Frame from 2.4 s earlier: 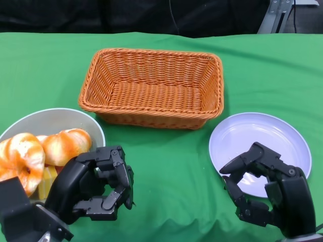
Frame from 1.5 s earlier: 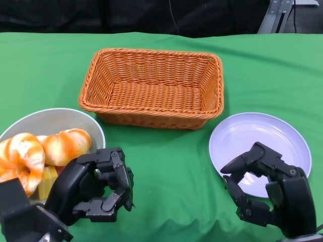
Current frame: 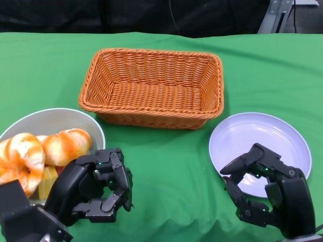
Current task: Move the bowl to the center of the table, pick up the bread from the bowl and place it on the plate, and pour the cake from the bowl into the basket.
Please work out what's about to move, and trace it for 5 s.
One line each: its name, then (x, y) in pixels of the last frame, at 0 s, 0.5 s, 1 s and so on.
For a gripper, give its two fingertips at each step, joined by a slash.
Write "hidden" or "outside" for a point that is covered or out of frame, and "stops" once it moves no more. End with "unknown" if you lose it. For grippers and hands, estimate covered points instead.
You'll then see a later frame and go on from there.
left robot gripper: (123, 189)/(128, 197) (122, 159)/(131, 158) (84, 118)/(80, 77) (56, 97)/(39, 42) (41, 100)/(23, 58) (28, 108)/(11, 83) (16, 115)/(0, 108) (13, 120)/(1, 116) (6, 108)/(0, 98) (10, 114)/(1, 102) (15, 120)/(2, 105)

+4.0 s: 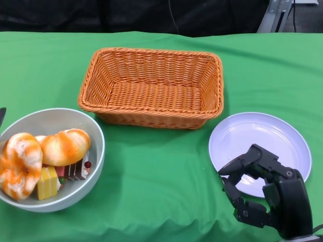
grey bowl: (47, 159) (47, 159) (47, 159) (47, 159) (48, 159) (54, 159) (68, 161) (81, 162) (96, 164) (119, 171) (134, 176)
croissant-shaped bread: (62, 148) (63, 148) (64, 148) (66, 148) (69, 148) (75, 148) (87, 150) (99, 151) (113, 153) (135, 160) (150, 166)
ring-shaped bread: (18, 166) (20, 167) (22, 169) (25, 170) (30, 171) (37, 171) (49, 172) (61, 173) (75, 175) (97, 181) (111, 185)
yellow cake slice: (48, 183) (49, 183) (49, 184) (51, 184) (54, 184) (61, 183) (73, 184) (86, 185) (99, 187) (120, 193) (133, 197)
chocolate cake slice: (76, 167) (76, 167) (76, 167) (76, 167) (77, 167) (83, 167) (96, 169) (108, 170) (122, 173) (144, 180) (157, 186)
left robot gripper: (6, 108)/(0, 98) (10, 114)/(1, 102) (15, 120)/(2, 105) (21, 126)/(8, 111) (23, 121)/(11, 111) (30, 121)/(17, 113) (43, 124)/(33, 114) (57, 126)/(48, 115) (73, 128)/(65, 116) (94, 134)/(90, 120) (111, 139)/(108, 124)

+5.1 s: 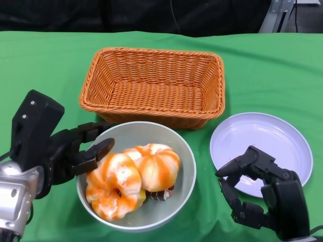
grey bowl: (136, 176) (144, 178) (153, 180) (154, 180) (151, 179) stops
croissant-shaped bread: (152, 167) (161, 170) (171, 173) (172, 173) (169, 171) stops
ring-shaped bread: (114, 186) (121, 185) (128, 184) (129, 182) (124, 179) (122, 177) stops
yellow cake slice: (135, 198) (141, 198) (147, 197) (147, 197) (142, 198) (139, 198) stops
chocolate cake slice: (159, 187) (166, 189) (172, 190) (173, 190) (171, 190) stops
left robot gripper: (114, 140)/(112, 125) (123, 136)/(120, 119) (131, 132)/(128, 114) (126, 119)/(122, 99) (113, 101)/(105, 77) (84, 103)/(91, 87) (70, 136)/(79, 131) (82, 150)/(84, 148) (83, 156)/(87, 154) (84, 157)/(88, 154) (86, 155)/(89, 152)
right robot gripper: (219, 179)/(215, 174) (218, 179)/(214, 175) (216, 180)/(212, 175) (216, 180)/(212, 175) (218, 180)/(214, 175) (222, 181)/(218, 176) (229, 183)/(227, 178) (229, 187)/(224, 172) (217, 191)/(203, 155) (191, 194)/(168, 141) (170, 197)/(143, 139)

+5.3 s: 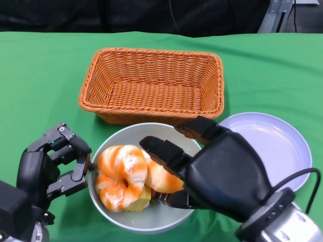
grey bowl: (149, 178) (149, 178) (149, 178) (149, 178) (149, 178) (149, 178) (151, 177) (154, 174) (154, 174) (150, 177) (149, 177)
croissant-shaped bread: (167, 170) (167, 170) (167, 170) (167, 170) (167, 170) (167, 170) (168, 168) (169, 162) (165, 151) (157, 137) (181, 111)
ring-shaped bread: (122, 177) (122, 177) (122, 177) (122, 177) (122, 177) (122, 177) (123, 175) (126, 171) (124, 170) (120, 173) (123, 174)
chocolate cake slice: (170, 190) (170, 190) (170, 190) (170, 190) (170, 190) (170, 190) (171, 189) (174, 185) stops
pink cake slice: (155, 184) (155, 184) (155, 184) (155, 184) (155, 184) (155, 184) (156, 182) (159, 179) stops
left robot gripper: (88, 155)/(91, 152) (92, 155)/(94, 153) (91, 155)/(94, 152) (91, 155)/(93, 153) (91, 156)/(93, 154) (92, 156)/(94, 154) (95, 158)/(96, 155) (97, 160)/(99, 156) (97, 161)/(99, 156) (95, 161)/(98, 157) (95, 158)/(97, 155)
right robot gripper: (166, 200)/(140, 143) (170, 206)/(144, 152) (167, 201)/(147, 151) (166, 199)/(151, 152) (170, 198)/(154, 152) (169, 197)/(153, 151) (165, 194)/(151, 150) (163, 188)/(149, 145) (159, 175)/(148, 135) (153, 160)/(146, 123) (171, 137)/(169, 94)

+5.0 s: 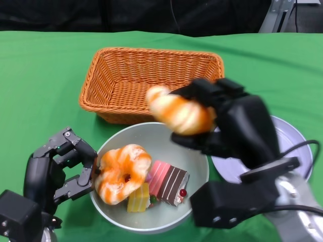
croissant-shaped bread: (181, 111) (252, 116) (277, 130) (268, 139) (259, 148) (252, 156) stops
left robot gripper: (95, 158)/(97, 155) (89, 159)/(92, 156) (85, 159)/(88, 156) (83, 159)/(86, 156) (82, 160)/(85, 156) (81, 161)/(86, 157) (82, 161)/(87, 157) (84, 160)/(88, 156) (94, 150)/(91, 153) (95, 147)/(89, 152) (94, 142)/(88, 148)
right robot gripper: (171, 137)/(169, 94) (239, 139)/(241, 99) (263, 148)/(268, 115) (256, 156)/(259, 124) (247, 165)/(250, 127) (234, 173)/(240, 120) (203, 191)/(195, 129) (166, 212)/(141, 142) (155, 220)/(118, 166) (147, 205)/(113, 162) (144, 194)/(116, 157)

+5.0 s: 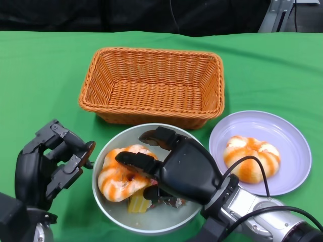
grey bowl: (151, 179) (151, 179) (151, 179) (149, 177) (146, 177) stops
ring-shaped bread: (126, 173) (126, 173) (126, 172) (123, 175) (120, 176) (120, 175) (119, 176) (118, 176) (121, 165) (126, 149) (163, 134)
yellow cake slice: (140, 198) (140, 198) (140, 198) (140, 198) (135, 200) (132, 200) (139, 208) (143, 213) stops
pink cake slice: (160, 179) (160, 179) (160, 179) (157, 177) (154, 178) stops
left robot gripper: (94, 142)/(88, 148) (84, 134)/(85, 142) (71, 132)/(79, 130) (63, 133)/(73, 127) (66, 134)/(73, 129) (68, 134)/(74, 130) (67, 133)/(74, 129) (66, 133)/(73, 129) (65, 134)/(73, 130) (63, 136)/(72, 132) (58, 138)/(68, 134)
right robot gripper: (144, 194)/(116, 157) (151, 187)/(125, 146) (155, 184)/(130, 144) (151, 185)/(127, 145) (142, 188)/(116, 144) (137, 191)/(111, 146) (135, 191)/(114, 163) (132, 188)/(116, 174) (136, 176)/(121, 165) (145, 160)/(130, 149) (180, 148)/(168, 135)

